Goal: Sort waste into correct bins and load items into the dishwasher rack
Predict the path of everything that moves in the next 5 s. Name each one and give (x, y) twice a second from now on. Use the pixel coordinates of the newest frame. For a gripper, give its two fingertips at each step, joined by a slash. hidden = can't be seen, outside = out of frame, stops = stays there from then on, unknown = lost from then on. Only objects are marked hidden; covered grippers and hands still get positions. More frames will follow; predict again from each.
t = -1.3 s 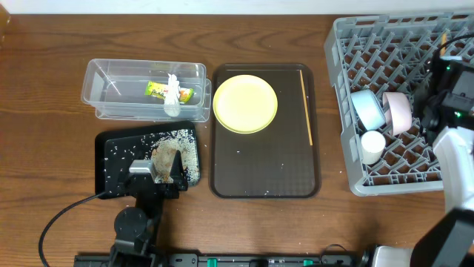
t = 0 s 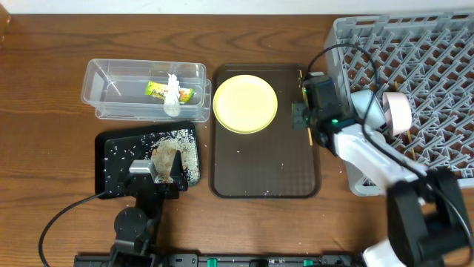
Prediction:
yellow plate: (245, 104) (245, 104) (245, 104) (245, 104) (245, 104) (245, 104) (245, 104) (245, 104) (245, 104) (245, 104) (250, 113)
wooden chopstick: (306, 108) (309, 140) (303, 149) (297, 158) (345, 123) (393, 89) (421, 74) (417, 89) (414, 105) stops
robot's right gripper: (299, 107)/(308, 106) (299, 115)/(305, 114) (295, 123)/(304, 123) (294, 151)/(302, 152) (296, 152)/(296, 152) (365, 69)/(365, 69) (433, 85)/(433, 85) (406, 90)/(421, 89) (286, 107)/(302, 102) (278, 109)/(289, 110) (283, 115)/(283, 115)

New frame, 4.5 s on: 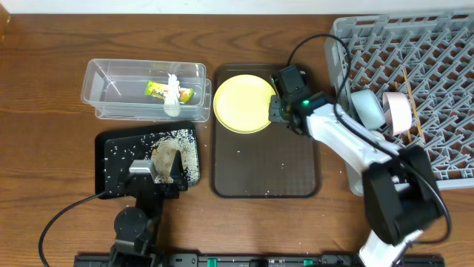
yellow plate: (245, 104) (250, 113) (368, 78) (441, 66) (447, 86) (429, 95) stops
robot's right gripper: (278, 109)/(289, 110) (283, 115)/(283, 115) (390, 64)/(390, 64) outside (468, 77)/(468, 77) (408, 72)/(432, 60) (316, 98)/(360, 80) (282, 147)/(319, 122) (363, 166)/(417, 152) (355, 168)/(401, 163) (332, 157)/(372, 147)

